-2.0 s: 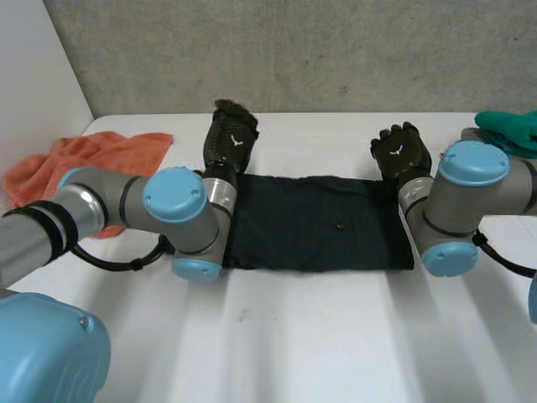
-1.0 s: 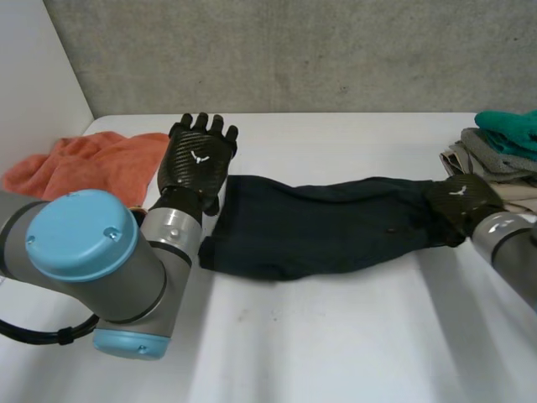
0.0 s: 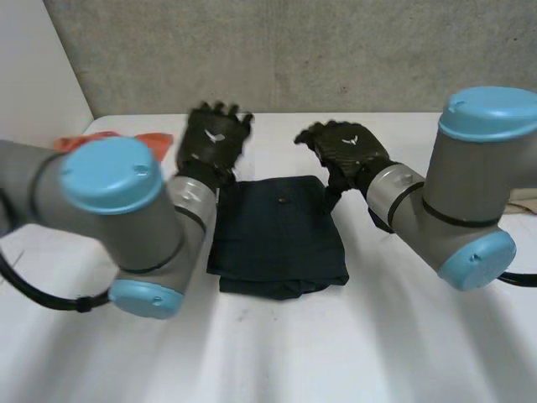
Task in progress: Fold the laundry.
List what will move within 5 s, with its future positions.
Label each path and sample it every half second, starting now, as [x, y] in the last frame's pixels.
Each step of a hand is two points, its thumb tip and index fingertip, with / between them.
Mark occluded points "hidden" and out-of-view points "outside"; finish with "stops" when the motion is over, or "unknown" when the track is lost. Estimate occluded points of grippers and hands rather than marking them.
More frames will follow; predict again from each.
dark navy shorts: [278, 238] [282, 243] [277, 242] [273, 238] [283, 212] [375, 127] [495, 68] [506, 108] [508, 133] [506, 139] [506, 139]
left robot hand: [230, 195]/[249, 116] [240, 264]/[258, 217] [254, 206]/[305, 120] [263, 212]/[312, 123] [248, 204]/[300, 119] [236, 189]/[283, 100] [237, 185]/[282, 92] [246, 197]/[292, 105] [251, 201]/[300, 106] [250, 192]/[296, 95] [112, 137]/[121, 60]
right robot hand: [328, 208]/[296, 140] [325, 256]/[306, 212] [323, 290]/[287, 217] [307, 273]/[281, 225] [310, 226]/[287, 184] [317, 164]/[300, 126] outside outside outside outside [449, 127]/[432, 34]

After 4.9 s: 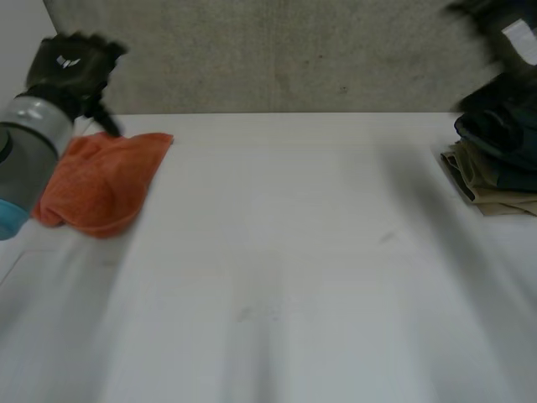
orange towel: [92, 178] [99, 172] [210, 217] [281, 249] [281, 249] [281, 249] [271, 236] [251, 218] [226, 206] [200, 193] [204, 194]
left robot hand: [117, 133]/[125, 50] [94, 149]/[105, 100] [212, 220]/[246, 159] [276, 252]/[320, 179] [243, 233]/[278, 170] [229, 217]/[256, 172] [225, 181]/[247, 145] [198, 142]/[216, 104] [158, 122]/[169, 86] [117, 102]/[122, 69] [117, 113]/[122, 79]
right robot hand: [461, 106]/[447, 8] [400, 214]/[370, 134] [394, 247]/[364, 174] [391, 238]/[362, 168] [365, 235]/[333, 171] [368, 264]/[333, 201] [381, 268]/[350, 217] [377, 239]/[351, 197] [379, 235]/[353, 181] [382, 230]/[354, 165] [379, 200]/[363, 170]

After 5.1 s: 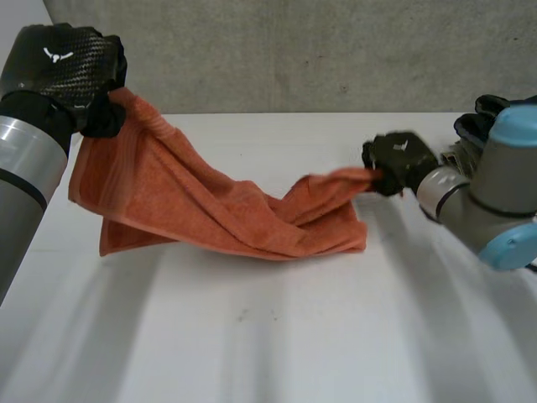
orange towel: [206, 195] [310, 220] [298, 214] [286, 160] [276, 171] [269, 214] [270, 214] [269, 214] [272, 217] [273, 208] [256, 149]
left robot hand: [117, 116]/[122, 82] [160, 344]/[205, 264] [223, 225]/[257, 162] [202, 129]/[220, 87] [195, 159]/[213, 120] [196, 245]/[222, 198] [184, 217]/[209, 171] [153, 192]/[174, 154] [143, 188]/[167, 133] [144, 178]/[162, 149] [82, 110]/[100, 71]
right robot hand: [379, 186]/[366, 164] [411, 84]/[399, 55] [386, 55]/[362, 18] [414, 68]/[400, 34] [411, 136]/[397, 101] [394, 221]/[376, 184] [406, 225]/[388, 189] [420, 217]/[400, 183] [425, 227]/[401, 194] [433, 221]/[410, 188] [488, 136]/[466, 96]

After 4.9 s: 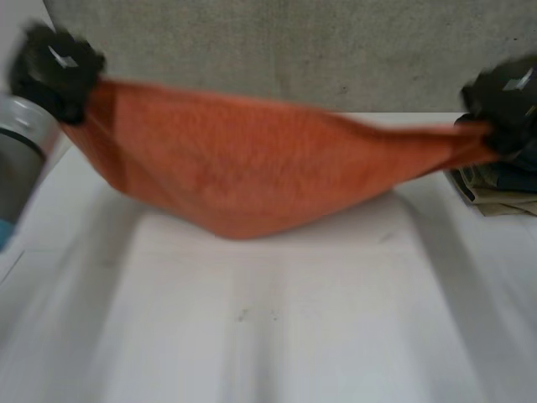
orange towel: [256, 155] [258, 122] [259, 89] [264, 97] [275, 168] [285, 238] [282, 238] [281, 238] [278, 238] [268, 223] [269, 215]
left robot hand: [81, 113]/[101, 74] [83, 94]/[96, 58] [85, 75]/[90, 43] [93, 90]/[96, 59] [111, 154]/[119, 124] [128, 218]/[141, 189] [135, 223]/[149, 194] [137, 223]/[151, 193] [129, 220]/[143, 191] [132, 202]/[144, 174] [137, 181]/[150, 131]
right robot hand: [491, 143]/[467, 102] [476, 109]/[459, 71] [462, 76]/[451, 40] [450, 77]/[442, 43] [444, 132]/[430, 98] [437, 186]/[418, 154] [418, 275]/[391, 220] [385, 294]/[370, 234] [425, 287]/[411, 245] [409, 215]/[392, 184] [405, 177]/[389, 128]

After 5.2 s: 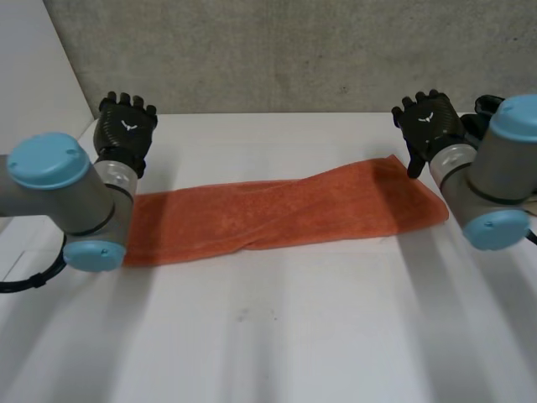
orange towel: [273, 215] [277, 219] [280, 223] [275, 231] [274, 236] [277, 238] [274, 238] [285, 246] [296, 255] stops
left robot hand: [139, 173]/[153, 108] [134, 187]/[148, 118] [127, 199]/[142, 125] [118, 200]/[130, 121] [143, 208]/[159, 128] [220, 222]/[248, 151] [188, 212]/[200, 163] [183, 216]/[196, 151] [179, 220]/[193, 140] [203, 224]/[230, 140] [235, 227]/[277, 142]
right robot hand: [413, 175]/[396, 111] [445, 207]/[427, 161] [441, 234]/[422, 202] [296, 235]/[277, 207] [249, 247]/[227, 209] [347, 275]/[320, 208] [359, 278]/[339, 230] [319, 279]/[291, 227] [278, 281]/[242, 223] [285, 293]/[247, 230] [303, 307]/[264, 239]

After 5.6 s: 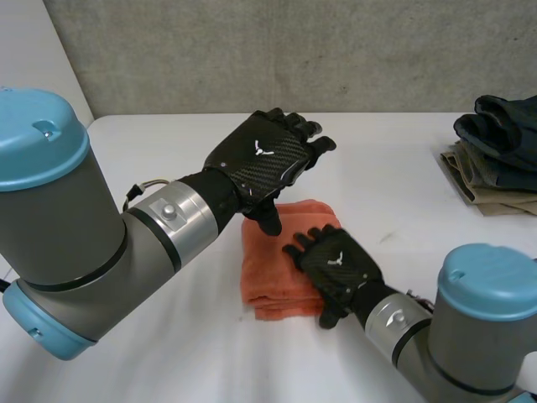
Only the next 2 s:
orange towel: [294, 259] [294, 257] [296, 256] [296, 248] [295, 233]
left robot hand: [274, 232]/[334, 145] [274, 237]/[333, 151] [273, 240]/[333, 154] [267, 235]/[325, 149] [258, 226]/[314, 140]
right robot hand: [326, 324]/[285, 249] [321, 310]/[286, 243] [319, 311]/[287, 242] [317, 296]/[287, 234] [311, 264]/[287, 218]

